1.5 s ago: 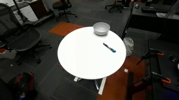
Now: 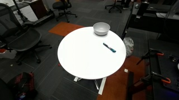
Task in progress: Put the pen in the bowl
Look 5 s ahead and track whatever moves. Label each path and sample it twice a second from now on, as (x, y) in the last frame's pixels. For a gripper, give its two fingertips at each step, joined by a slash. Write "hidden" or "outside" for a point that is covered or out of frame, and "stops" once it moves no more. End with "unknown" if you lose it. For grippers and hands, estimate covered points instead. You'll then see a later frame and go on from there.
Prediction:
teal pen: (109, 47) (109, 47) (109, 47) (109, 47) (109, 47) (109, 47) (109, 47) (109, 48) (108, 48) (106, 44) (104, 33)
gripper: (140, 12)/(136, 20) (133, 23)/(128, 31) (128, 30)/(122, 37) (125, 36)/(118, 42) (120, 39)/(114, 45) (116, 42)/(109, 48) (112, 43)/(105, 48) (109, 44)/(103, 48) (106, 46)/(104, 47) (104, 42)/(103, 43) (102, 29)/(101, 30)

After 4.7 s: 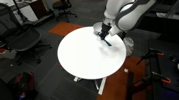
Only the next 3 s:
teal pen: (105, 41) (103, 29) (102, 21) (101, 18) (101, 20) (102, 23) (100, 30)
gripper: (103, 38)/(102, 39) (102, 25)/(100, 26) (100, 18)/(98, 19) (100, 15)/(98, 15) (100, 18)/(99, 18) (101, 19)/(99, 20) (103, 17)/(96, 20)

